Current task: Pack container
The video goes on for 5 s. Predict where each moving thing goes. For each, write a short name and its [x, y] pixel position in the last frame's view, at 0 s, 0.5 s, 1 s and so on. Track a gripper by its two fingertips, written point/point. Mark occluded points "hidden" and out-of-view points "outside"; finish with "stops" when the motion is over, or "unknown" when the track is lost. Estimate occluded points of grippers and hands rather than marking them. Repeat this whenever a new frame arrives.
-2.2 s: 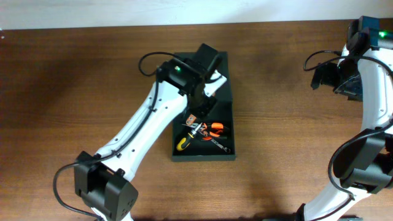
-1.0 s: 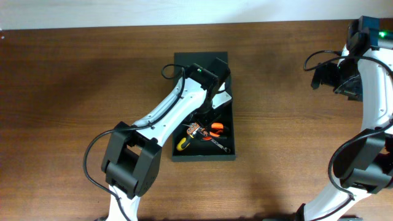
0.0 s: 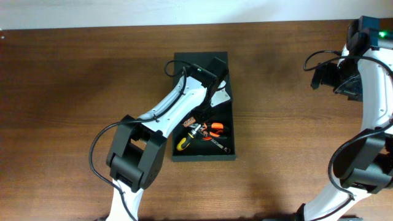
robot's left gripper: [199, 114]/[201, 117] [201, 115]/[203, 117] [199, 112]/[204, 120] [207, 77]/[213, 85] [153, 40]/[185, 54] [111, 55]/[145, 51] [138, 71]/[151, 66] [143, 69]/[143, 69] [158, 81]/[158, 81] [164, 87]/[164, 87] [170, 87]/[170, 87]
robot's right gripper: [315, 88]/[347, 97] [315, 88]/[347, 97] [315, 88]/[347, 97] [315, 88]/[347, 97] [315, 88]/[347, 97] [314, 79]/[345, 89] [313, 71]/[322, 74] [298, 73]/[298, 73] [259, 84]/[259, 84] [246, 84]/[246, 84] [246, 88]/[246, 88]

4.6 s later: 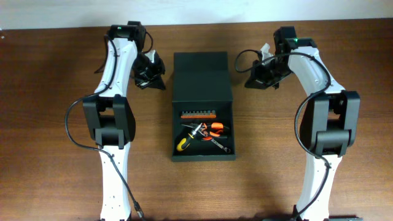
dark green box with hinged lid: [203, 107] [203, 107] [203, 107] [203, 107] [203, 107] [203, 107] [203, 107] [203, 107] [204, 103] [206, 95] [207, 93]
robot's left gripper: [166, 87]/[166, 87] [171, 88]/[171, 88] [173, 92]/[173, 92] [175, 91]/[175, 91] [175, 90]/[175, 90] [176, 95]/[176, 95] [178, 94]/[178, 94] [178, 94]/[178, 94] [181, 89]/[181, 89] [187, 86]/[187, 86] [186, 81]/[186, 81]
robot's right gripper: [246, 85]/[246, 85] [246, 88]/[246, 88] [243, 92]/[243, 92] [240, 92]/[240, 92] [233, 94]/[233, 94] [232, 93]/[232, 93] [231, 93]/[231, 93] [226, 94]/[226, 94] [224, 89]/[224, 89] [231, 79]/[231, 79] [230, 82]/[230, 82]

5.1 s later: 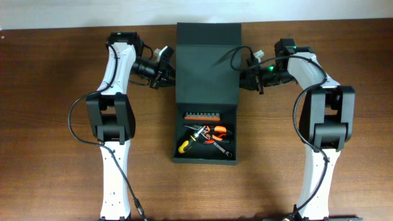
dark green box with hinged lid: [207, 93] [203, 101] [204, 113] [206, 136] stops
robot's left gripper: [186, 79]/[186, 79] [185, 65]/[185, 65] [184, 57]/[184, 57] [191, 60]/[191, 60] [162, 66]/[162, 66] [119, 60]/[119, 60] [105, 101]/[105, 101] [92, 119]/[92, 119] [90, 121]/[126, 117] stops
robot's right gripper: [230, 82]/[230, 82] [234, 67]/[234, 67] [236, 80]/[236, 80] [237, 90]/[237, 90] [254, 106]/[254, 106] [304, 113]/[308, 113] [323, 138]/[334, 138] [310, 151]/[326, 152] [300, 133]/[339, 136] [297, 130]/[335, 133] [297, 131]/[335, 133]

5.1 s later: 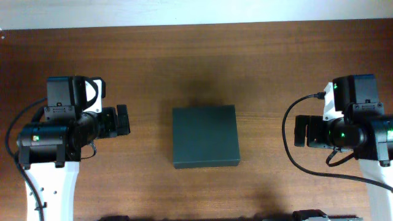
robot's right gripper: [297, 131]/[335, 133] [296, 130]/[335, 132] [303, 76]/[344, 79] [310, 94]/[351, 94] [296, 115]/[334, 110] [296, 123]/[335, 117] [290, 126]/[326, 120] [280, 128]/[312, 124] [274, 134]/[305, 130] stops

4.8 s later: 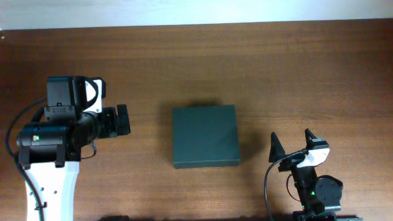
robot's left gripper: [91, 121]/[127, 116] [91, 123]/[127, 119] [94, 82]/[129, 80] [103, 106]/[138, 109] [104, 117]/[140, 121] [103, 124]/[139, 128] [103, 127]/[139, 132] [110, 134]/[143, 137] [105, 137]/[138, 137] stops

